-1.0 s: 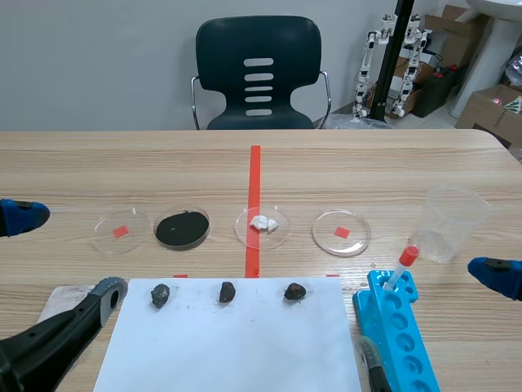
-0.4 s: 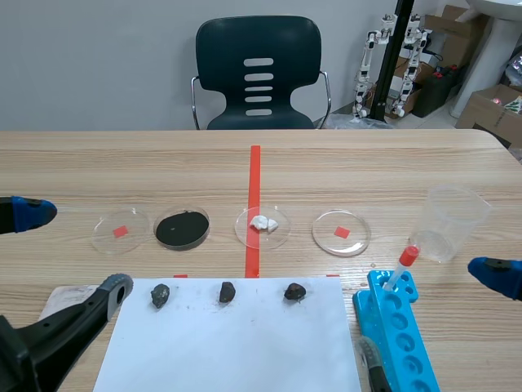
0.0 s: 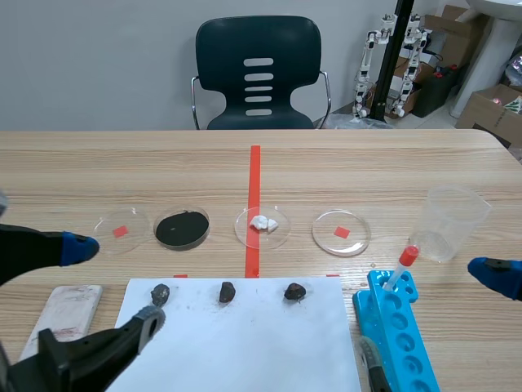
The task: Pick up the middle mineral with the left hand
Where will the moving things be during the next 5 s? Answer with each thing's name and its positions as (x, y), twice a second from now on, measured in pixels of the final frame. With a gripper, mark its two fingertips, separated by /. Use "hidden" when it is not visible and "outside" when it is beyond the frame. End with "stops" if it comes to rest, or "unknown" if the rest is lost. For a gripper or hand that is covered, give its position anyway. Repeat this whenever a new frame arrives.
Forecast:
dark brown mineral: (228, 292) (228, 292) (228, 292) (228, 292) (228, 292) (228, 292) (228, 292) hidden hidden hidden (135, 165)
robot's left gripper: (88, 249)/(147, 302) (108, 285)/(178, 294) (138, 278)/(213, 281) (187, 265)/(258, 273) (204, 273)/(270, 279) (192, 288)/(256, 294) (210, 285)/(242, 287) (222, 285)/(231, 286) (227, 253)/(237, 254) (180, 195)/(190, 196) (125, 160)/(136, 165)

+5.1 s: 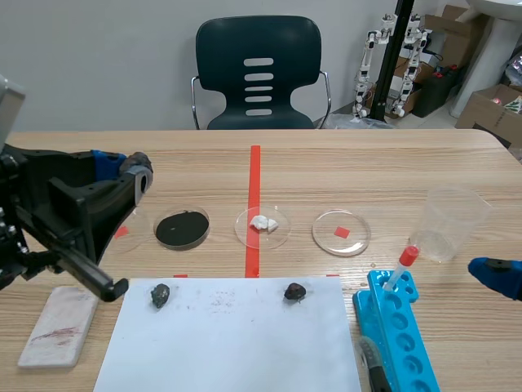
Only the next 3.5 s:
dark brown mineral: (135, 165) (117, 204) (99, 242) (82, 281) (82, 279) stops
robot's left gripper: (124, 165)/(135, 170) (78, 226)/(89, 233) (67, 278)/(78, 286) (68, 279)/(79, 287) (68, 272)/(79, 280) stops

